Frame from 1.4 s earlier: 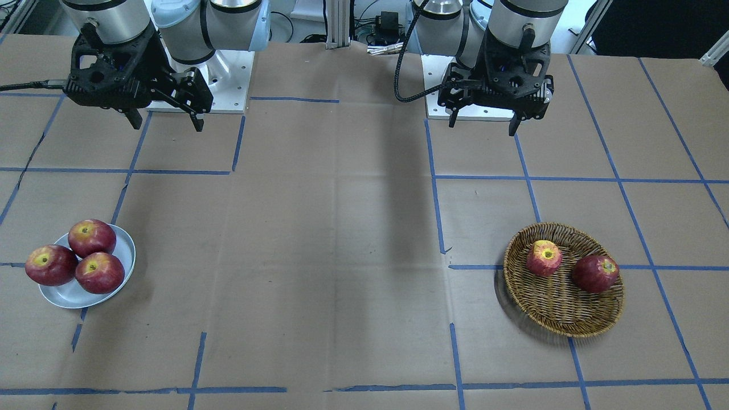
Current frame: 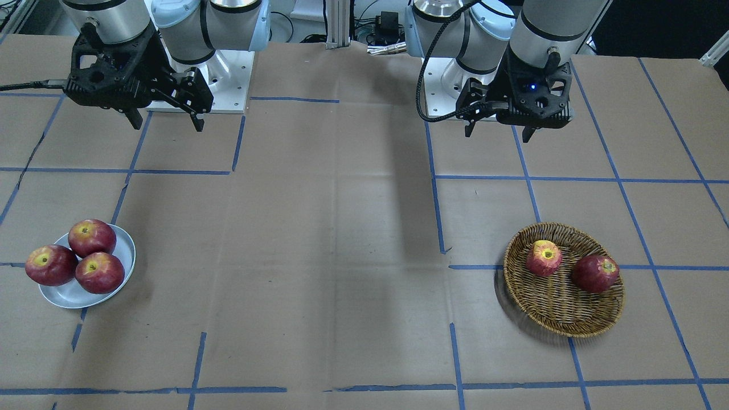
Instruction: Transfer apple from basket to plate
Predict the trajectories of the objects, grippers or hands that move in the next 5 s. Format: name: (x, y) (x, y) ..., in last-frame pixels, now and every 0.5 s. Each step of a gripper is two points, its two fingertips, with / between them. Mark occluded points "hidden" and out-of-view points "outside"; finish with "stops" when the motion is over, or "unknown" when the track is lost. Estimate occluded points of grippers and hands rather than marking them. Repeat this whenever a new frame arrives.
small red-yellow apple: (544, 257) (544, 257) (544, 257) (544, 258) (544, 260) (539, 261) (522, 261) (506, 261) (452, 259) (367, 259) (340, 266)
robot's left gripper: (521, 138)/(468, 133) (546, 160)/(496, 157) (569, 209)/(522, 199) (575, 255)/(533, 243) (565, 265)/(526, 253) (554, 261)/(520, 251) (553, 267)/(529, 261) (539, 266)/(516, 263) (464, 258)/(438, 256) (381, 262)/(356, 261) (345, 272)/(320, 271)

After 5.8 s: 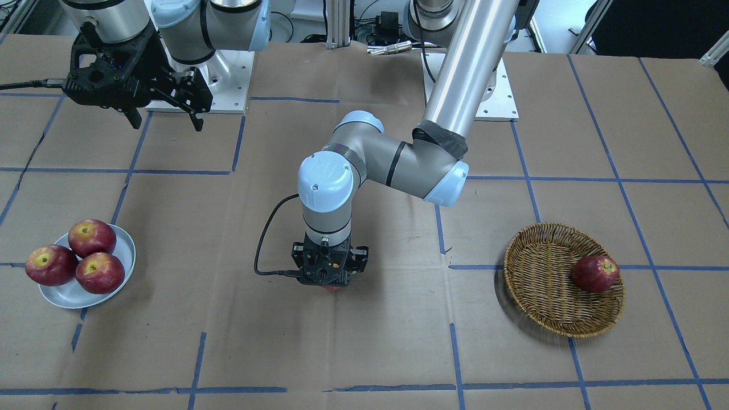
robot's left gripper: (346, 272)/(316, 271) (351, 270)/(309, 268) (374, 232)/(327, 228) (440, 167)/(387, 159) (478, 111)/(423, 101) (490, 111)/(436, 102) stops
robot's right gripper: (198, 128)/(142, 125) (198, 128)/(142, 125) (199, 128)/(142, 126) (199, 129)/(142, 126) (223, 147)/(166, 143) (309, 173)/(254, 169) (348, 208)/(297, 204) (354, 242)/(307, 239) (350, 264)/(307, 261) (349, 268)/(308, 265) (343, 272)/(315, 270)

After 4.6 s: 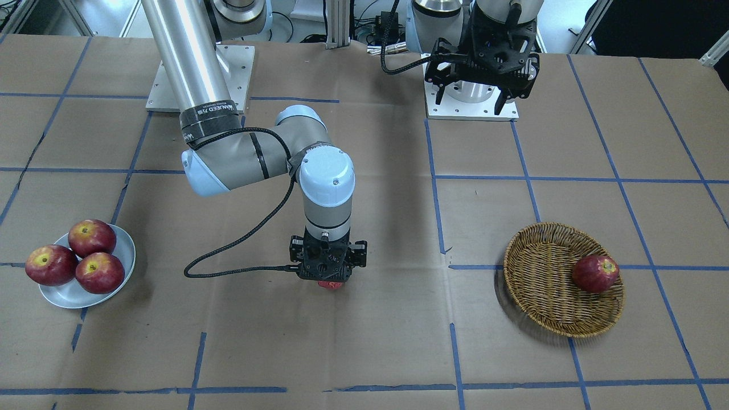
small red-yellow apple: (331, 271) (328, 273) (300, 265) (244, 257) (165, 249) (86, 242) (48, 241) (56, 246) (58, 248) stops
robot's right gripper: (349, 268)/(308, 265) (342, 273)/(316, 271) (333, 272)/(309, 269) (247, 250)/(219, 247) (137, 235)/(106, 234) (80, 227)/(50, 229) (76, 243)/(48, 245) (82, 246)/(55, 248) (76, 245)/(48, 247) (77, 243)/(31, 246) (77, 219)/(22, 222)

